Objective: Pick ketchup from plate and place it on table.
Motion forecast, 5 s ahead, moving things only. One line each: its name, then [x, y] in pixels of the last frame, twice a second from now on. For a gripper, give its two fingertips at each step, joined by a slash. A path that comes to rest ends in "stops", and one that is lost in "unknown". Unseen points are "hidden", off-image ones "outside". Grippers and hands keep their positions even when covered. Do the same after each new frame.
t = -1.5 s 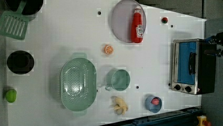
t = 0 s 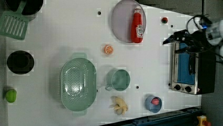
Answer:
red ketchup bottle: [137, 26] [137, 26] [137, 26] [137, 26] [137, 24] [141, 19] [151, 22] [159, 34] [168, 46] [165, 56] [148, 62]
robot gripper: [163, 44]/[175, 52] [152, 39]/[164, 45] [142, 35]/[153, 39] [133, 33]/[144, 35] [129, 32]/[141, 34] [134, 28]/[144, 30] [143, 30]/[153, 32] [151, 41]/[161, 44] [159, 52]/[169, 56] [157, 61]/[167, 65] [148, 63]/[158, 67]

